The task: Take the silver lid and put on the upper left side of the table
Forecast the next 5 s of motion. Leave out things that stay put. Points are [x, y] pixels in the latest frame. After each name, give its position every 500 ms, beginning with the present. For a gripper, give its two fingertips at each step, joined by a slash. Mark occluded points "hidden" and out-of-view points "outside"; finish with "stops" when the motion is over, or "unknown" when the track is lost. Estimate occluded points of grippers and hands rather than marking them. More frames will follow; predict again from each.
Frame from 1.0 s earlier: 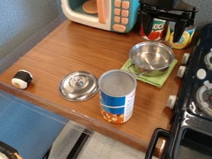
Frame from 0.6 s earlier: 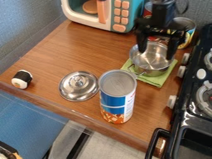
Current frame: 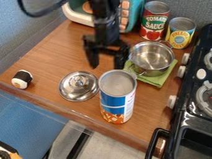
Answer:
silver lid: [79, 86] [79, 86] [79, 86] [79, 86] [78, 85] [77, 85] [73, 84] [75, 79] [78, 45] [63, 36] [57, 40]
black robot gripper: [94, 68]/[119, 72] [74, 76]/[96, 86] [64, 75]/[86, 85] [67, 77]/[81, 83] [68, 78]/[79, 82] [66, 77]/[80, 82] [67, 80]/[77, 84] [69, 74]/[78, 77] [71, 40]/[79, 41] [57, 31]/[66, 32] [52, 36]/[60, 37]

